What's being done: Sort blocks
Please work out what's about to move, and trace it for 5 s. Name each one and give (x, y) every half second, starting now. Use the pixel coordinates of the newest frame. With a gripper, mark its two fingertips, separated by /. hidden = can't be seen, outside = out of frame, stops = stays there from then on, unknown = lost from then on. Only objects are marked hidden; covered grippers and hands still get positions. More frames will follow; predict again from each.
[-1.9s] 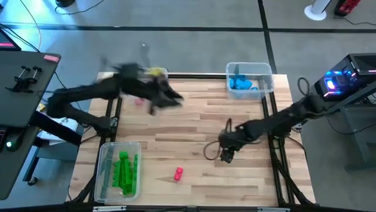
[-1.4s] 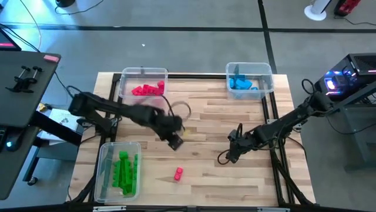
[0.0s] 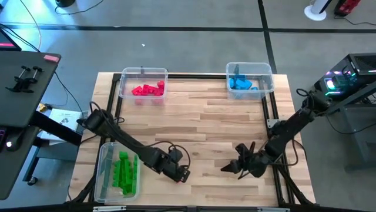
robot's left gripper: (177, 168)/(183, 172) (177, 169)/(183, 173) (185, 162)/(188, 165) (145, 81)/(149, 82) (151, 70)/(157, 72) (160, 86)/(161, 92) (142, 103)/(140, 107) (147, 113)/(147, 113) stops
robot's right gripper: (224, 168)/(229, 166) (225, 168)/(229, 166) (225, 167)/(229, 165) (221, 163)/(225, 162) (219, 159)/(221, 158) (218, 157)/(220, 157) (217, 155)/(218, 155) (221, 163)/(221, 162) (216, 129)/(216, 129) (235, 114)/(235, 114) (237, 121)/(237, 121)

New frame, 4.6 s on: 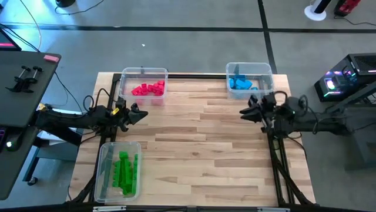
robot's right gripper: (238, 112)/(238, 112) (236, 123)/(236, 123) (231, 129)/(231, 129) (231, 132)/(231, 132) (238, 127)/(238, 127) stops

